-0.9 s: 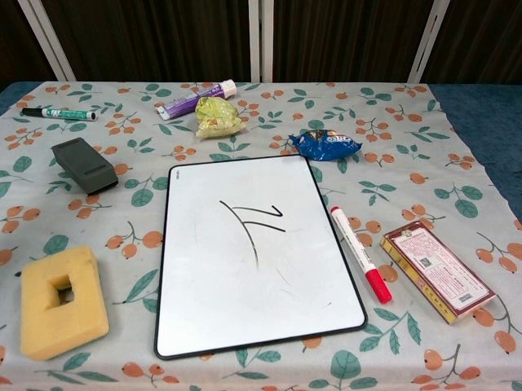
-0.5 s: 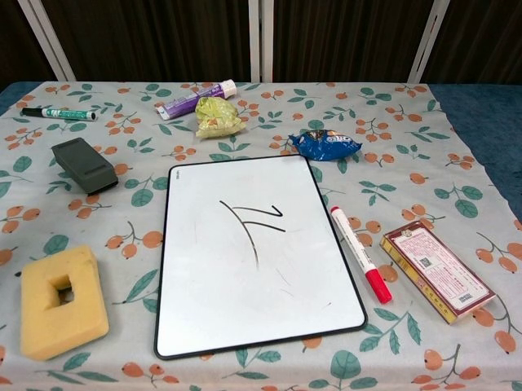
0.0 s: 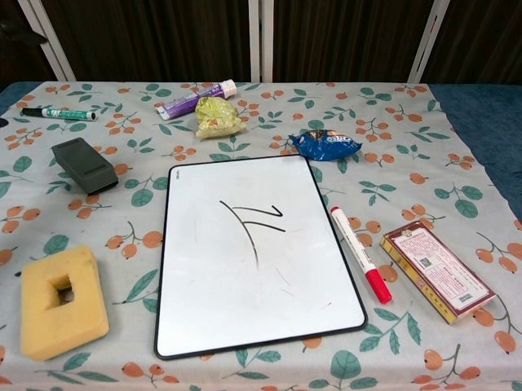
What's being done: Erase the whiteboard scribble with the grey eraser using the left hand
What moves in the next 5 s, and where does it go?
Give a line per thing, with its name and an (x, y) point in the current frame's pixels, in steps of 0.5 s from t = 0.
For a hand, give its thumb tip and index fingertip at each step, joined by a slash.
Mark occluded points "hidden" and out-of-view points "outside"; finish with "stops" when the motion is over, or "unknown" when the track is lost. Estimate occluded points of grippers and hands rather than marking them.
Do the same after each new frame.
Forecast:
grey eraser: (85, 165) (85, 165) (85, 165) (84, 166) (86, 167) (120, 169) (196, 224) (239, 252) (246, 231) (233, 187) (266, 205)
silver five-fingered robot hand: (7, 122)/(45, 41) (45, 166)/(105, 116) (62, 179)/(124, 150) (65, 177)/(112, 158) (73, 176)/(109, 159) (106, 180)/(142, 158) (178, 234)/(221, 214) (220, 261)/(265, 242) (231, 241)/(271, 220) (222, 198)/(254, 175) (254, 218)/(288, 193)

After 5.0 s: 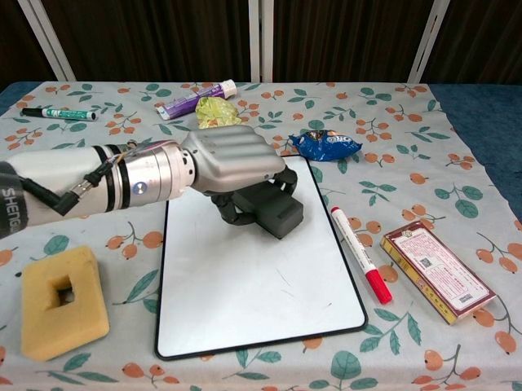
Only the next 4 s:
grey eraser: (266, 205) (299, 254) (301, 228) (272, 191) (209, 157) (128, 140) (101, 158) stops
silver five-fingered robot hand: (254, 218)/(288, 193) (282, 265)/(325, 243) (285, 239)/(324, 216) (261, 204)/(294, 179) (198, 169)/(232, 146) (121, 155)/(148, 130) (92, 170)/(120, 147) (70, 153)/(116, 99) outside

